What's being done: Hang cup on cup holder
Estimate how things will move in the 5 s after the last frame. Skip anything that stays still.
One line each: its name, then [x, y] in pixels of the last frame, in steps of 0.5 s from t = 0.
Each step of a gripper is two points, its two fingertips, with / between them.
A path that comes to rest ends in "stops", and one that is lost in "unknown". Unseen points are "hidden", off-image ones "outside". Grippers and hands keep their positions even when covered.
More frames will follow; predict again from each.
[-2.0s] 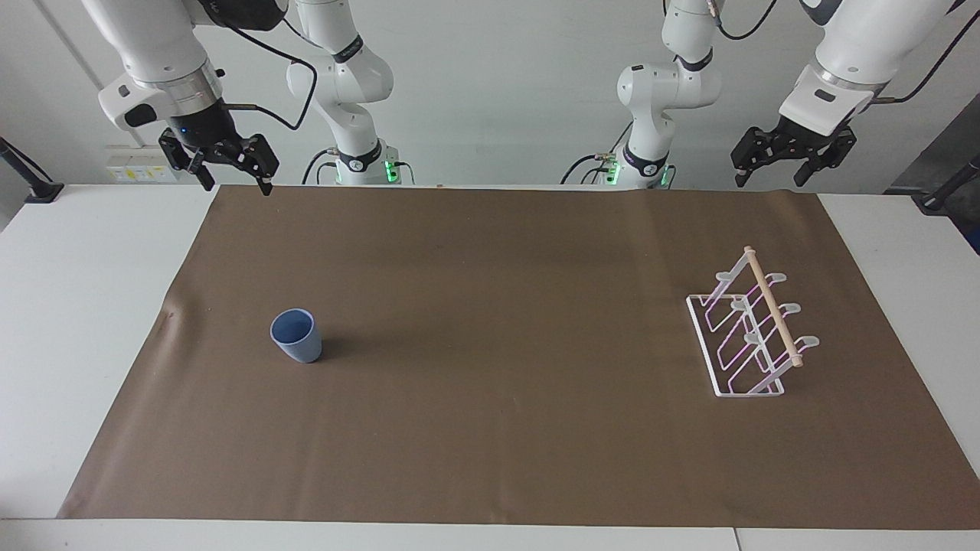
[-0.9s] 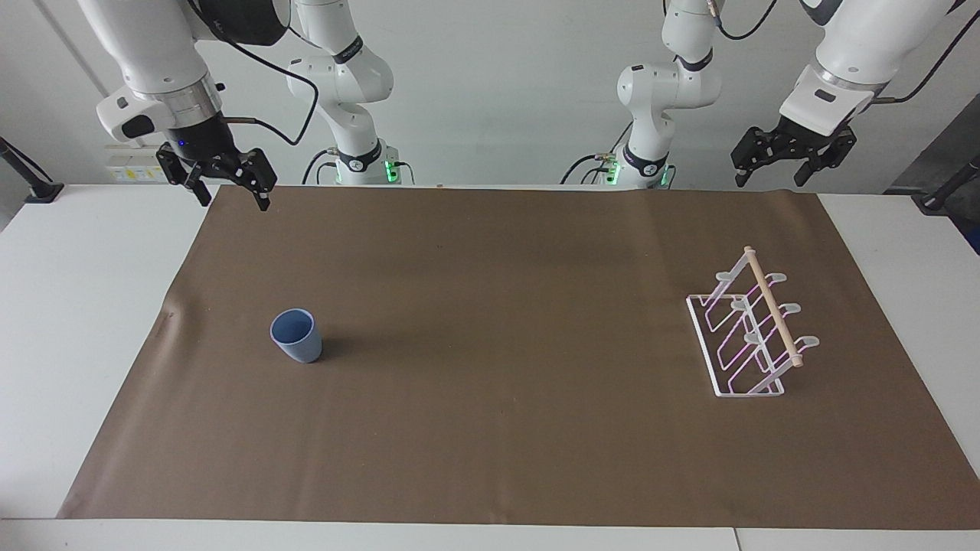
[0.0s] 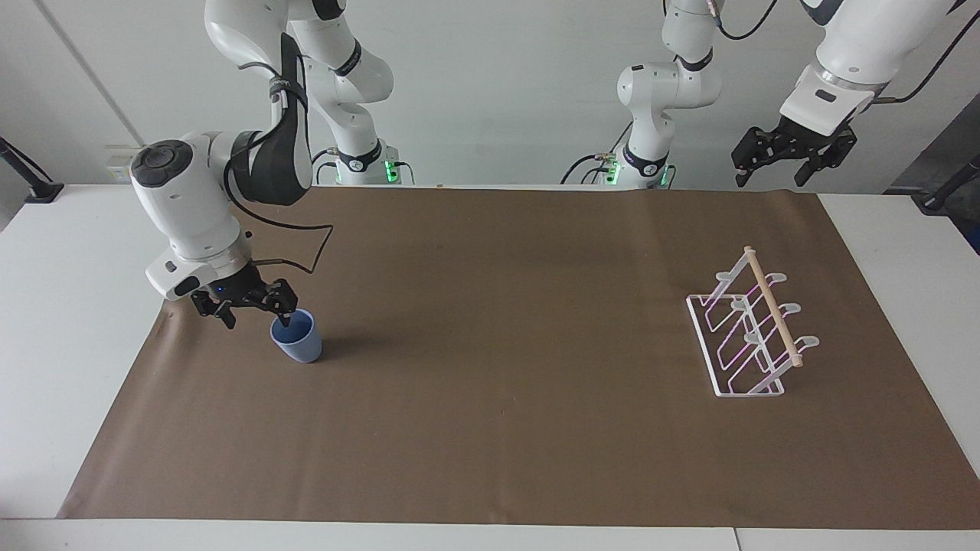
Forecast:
blue cup: [297, 335] [297, 335] [297, 335] [297, 335] [321, 316] [368, 283] [424, 244] [463, 209] [487, 195] [511, 200] [534, 201]
robot's left gripper: [744, 182]/[799, 181] [744, 182]/[799, 181] [744, 182]/[799, 181] [744, 182]/[799, 181] [744, 182]/[799, 181] [744, 182]/[799, 181] [739, 180]/[795, 179] [714, 176]/[761, 173] [683, 177]/[706, 168] [656, 189]/[647, 167] [646, 195]/[618, 162]
robot's right gripper: [234, 324]/[285, 322] [247, 339]/[294, 334] [258, 343]/[292, 338] [278, 342]/[280, 341] [298, 321]/[301, 320] [343, 292]/[345, 291] [408, 254]/[409, 253] [441, 220]/[442, 218] [463, 209]/[463, 208] [510, 212]/[510, 211] [523, 211]/[523, 210]

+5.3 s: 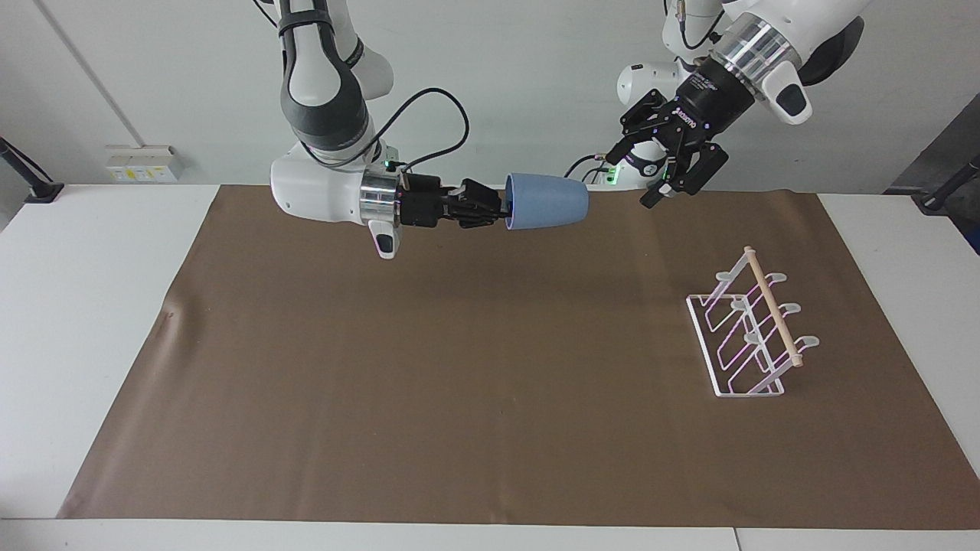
blue cup: [545, 201] [545, 202] [544, 204] [542, 205] [540, 204] [538, 204] [537, 206] [546, 215] [571, 229] [612, 245] [669, 268]
robot's left gripper: [645, 202]/[612, 163] [606, 223]/[577, 178] [579, 232]/[555, 185] [562, 227]/[540, 181] [558, 228]/[537, 182] [555, 228]/[538, 192] [552, 229]/[537, 194] [555, 232]/[542, 198] [594, 253]/[581, 224] [631, 262]/[628, 235] [690, 286]/[693, 260]
robot's right gripper: [525, 211]/[525, 210] [524, 213]/[525, 212] [522, 215]/[522, 214] [521, 215]/[522, 213] [521, 214]/[521, 213] [519, 214]/[519, 213] [515, 219]/[519, 209] [503, 228]/[509, 215] [453, 248]/[477, 226] [392, 272]/[434, 253] [329, 284]/[380, 272]

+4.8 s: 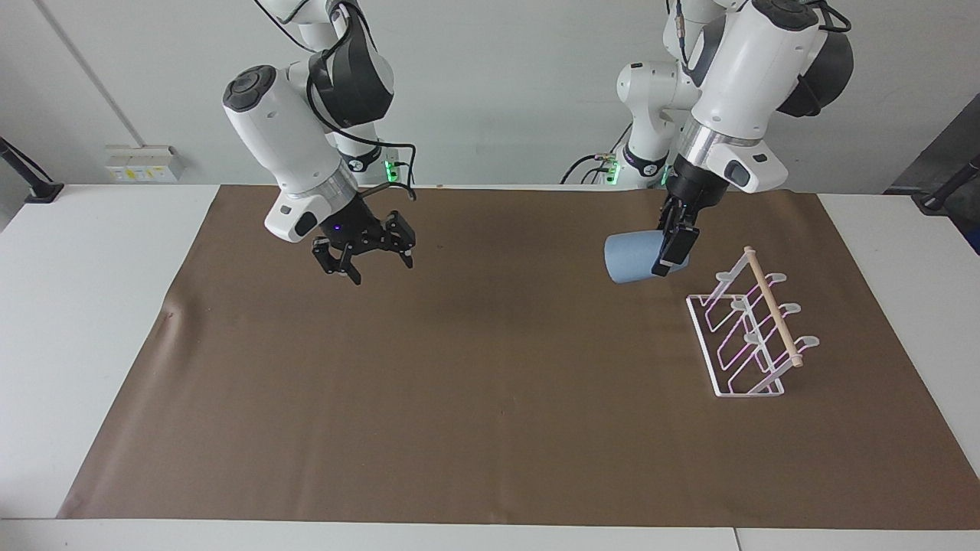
blue cup: [643, 256] [697, 281] [761, 321] [764, 334] [753, 335] [746, 335] [738, 352] stops
robot's left gripper: [664, 274]/[663, 247] [716, 300]/[723, 275] [772, 334]/[783, 309] [775, 348]/[791, 323] [758, 349]/[775, 325] [753, 346]/[770, 323] [755, 345]/[773, 319] [761, 344]/[784, 318] [760, 335]/[789, 308] [765, 290]/[804, 268] [745, 223]/[800, 218]
robot's right gripper: [357, 281]/[405, 266] [283, 274]/[338, 266] [232, 217]/[289, 214] [202, 179]/[258, 181] [196, 177]/[250, 180] [196, 181]/[250, 185] [200, 181]/[254, 186] [200, 174]/[255, 178] [198, 178]/[252, 183] [197, 187]/[250, 193] [196, 187]/[250, 194]

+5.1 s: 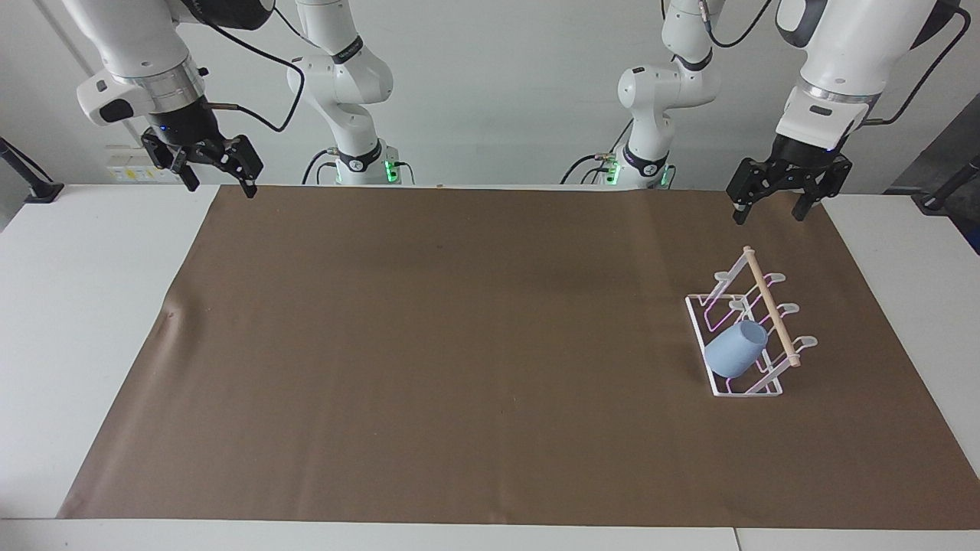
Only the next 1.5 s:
robot's left gripper: [743, 220]/[798, 216] [737, 191]/[792, 194] stops

